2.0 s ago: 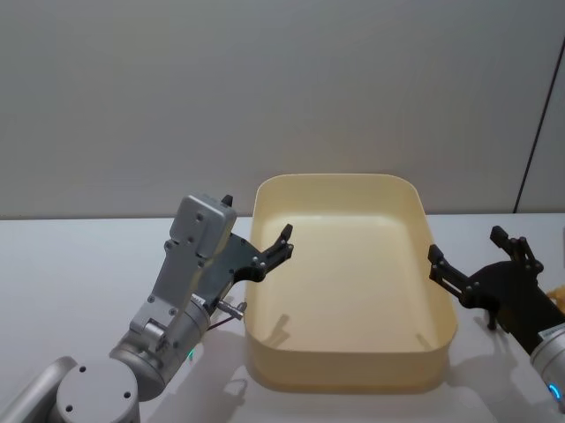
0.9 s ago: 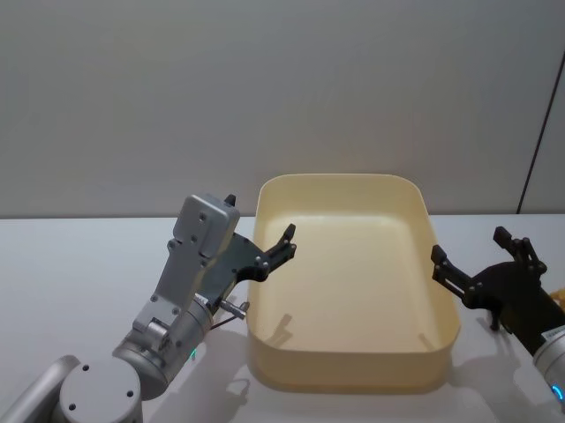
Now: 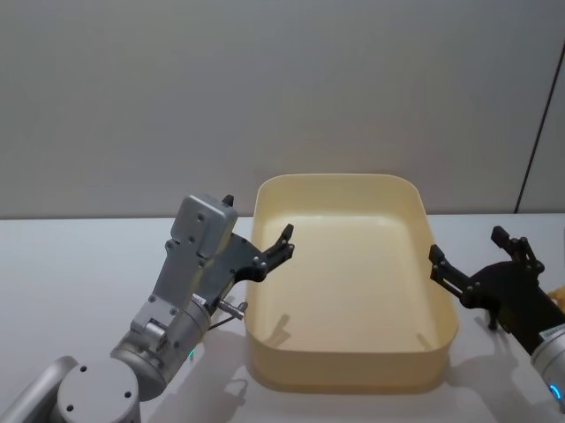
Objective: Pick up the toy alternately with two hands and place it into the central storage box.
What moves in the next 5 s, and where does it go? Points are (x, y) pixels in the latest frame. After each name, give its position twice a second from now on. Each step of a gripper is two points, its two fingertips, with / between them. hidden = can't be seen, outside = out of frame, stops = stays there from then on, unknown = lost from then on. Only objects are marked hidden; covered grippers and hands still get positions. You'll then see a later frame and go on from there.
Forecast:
left gripper: (230, 198)/(290, 227) (212, 209)/(274, 235) (152, 249)/(216, 271) (118, 295)/(184, 320) (118, 307)/(180, 327) (132, 298)/(191, 322) (150, 285)/(203, 309) (165, 280)/(216, 303) (171, 280)/(218, 301) (181, 284)/(211, 296) (185, 283)/(209, 293)

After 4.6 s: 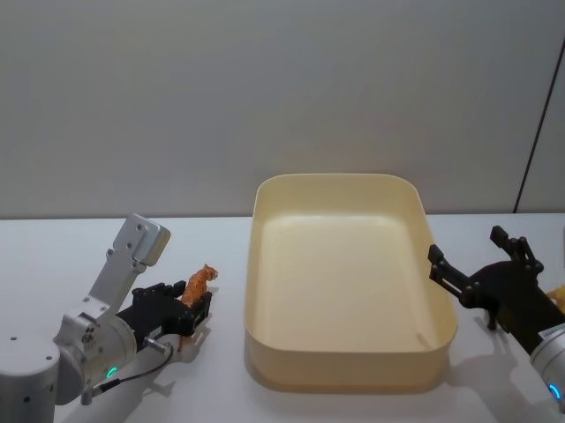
orange toy tiger: (194, 300) (196, 296) (198, 293) (196, 265) (200, 239) (227, 230) (239, 214) (237, 202) (263, 204) (283, 234) (286, 288)
left gripper: (183, 285)/(209, 295) (186, 283)/(209, 293) (189, 281)/(208, 290) (187, 254)/(207, 263) (192, 227)/(211, 237) (221, 217)/(239, 228) (233, 201)/(252, 212) (231, 190)/(250, 202) (257, 193)/(276, 206) (278, 198)/(301, 215) (284, 199)/(316, 228)

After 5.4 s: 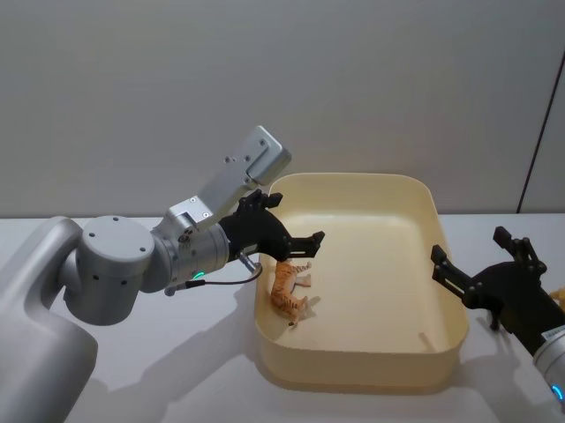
yellow toy animal: (563, 314) (563, 314) (563, 314) (563, 314) (563, 314) (563, 314) (563, 314) (556, 287) (547, 253) (490, 212) (411, 253)
right gripper: (435, 249)/(499, 230) (437, 248)/(501, 229) (484, 273)/(525, 256) (531, 298)/(550, 282) (561, 318)/(563, 303) (550, 324)/(563, 306) (550, 324)/(563, 309) (544, 294)/(563, 282) (536, 256)/(561, 248) (477, 218)/(503, 208) (408, 209)/(438, 198)

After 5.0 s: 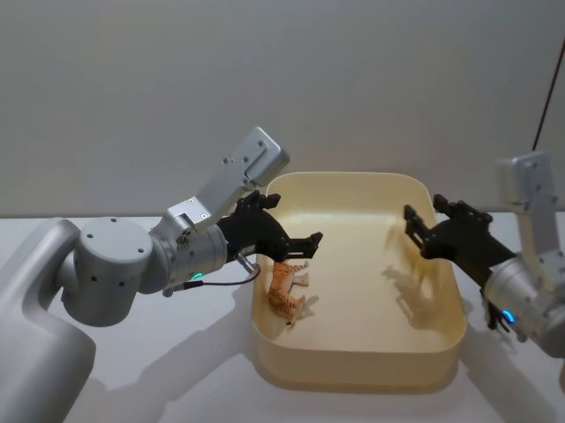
yellow toy animal: (411, 253) (352, 297) stops
black toy panther: (494, 296) (494, 296) (494, 296) (494, 296) (494, 296) (494, 296) (494, 296) (495, 292) (498, 272) (501, 251) (462, 206)
right gripper: (408, 209)/(438, 198) (396, 210)/(445, 192) (446, 215)/(505, 200) (491, 245)/(552, 232) (501, 275)/(561, 263) (487, 288)/(547, 275) (477, 290)/(529, 278) (476, 285)/(515, 276) (483, 266)/(515, 258) (491, 248)/(514, 241) (454, 207)/(476, 198)

